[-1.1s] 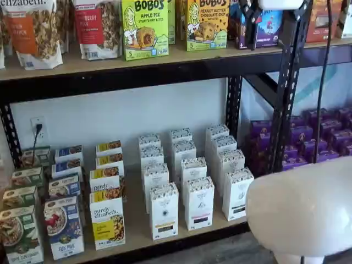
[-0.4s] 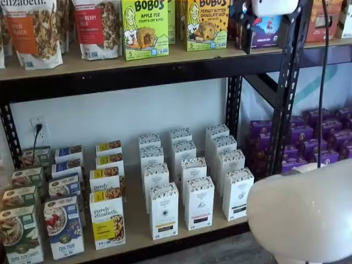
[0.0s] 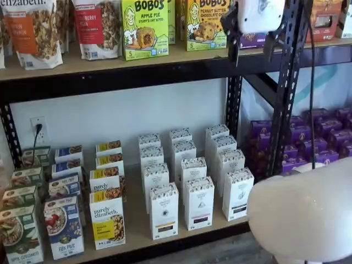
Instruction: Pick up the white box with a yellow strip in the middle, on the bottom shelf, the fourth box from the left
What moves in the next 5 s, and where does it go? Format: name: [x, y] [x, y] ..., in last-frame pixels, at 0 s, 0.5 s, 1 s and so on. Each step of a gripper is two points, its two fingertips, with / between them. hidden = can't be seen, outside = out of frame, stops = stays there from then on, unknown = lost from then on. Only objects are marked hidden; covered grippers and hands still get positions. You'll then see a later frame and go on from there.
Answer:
gripper: [234, 61]/[266, 57] [219, 84]/[250, 79] [204, 109]/[233, 103] [193, 121]/[222, 116] [186, 133]/[213, 128] [179, 142]/[206, 136] [176, 149]/[202, 143] [174, 157]/[200, 151] [173, 166]/[197, 159] [170, 170]/[194, 163] [170, 172]/[192, 165]

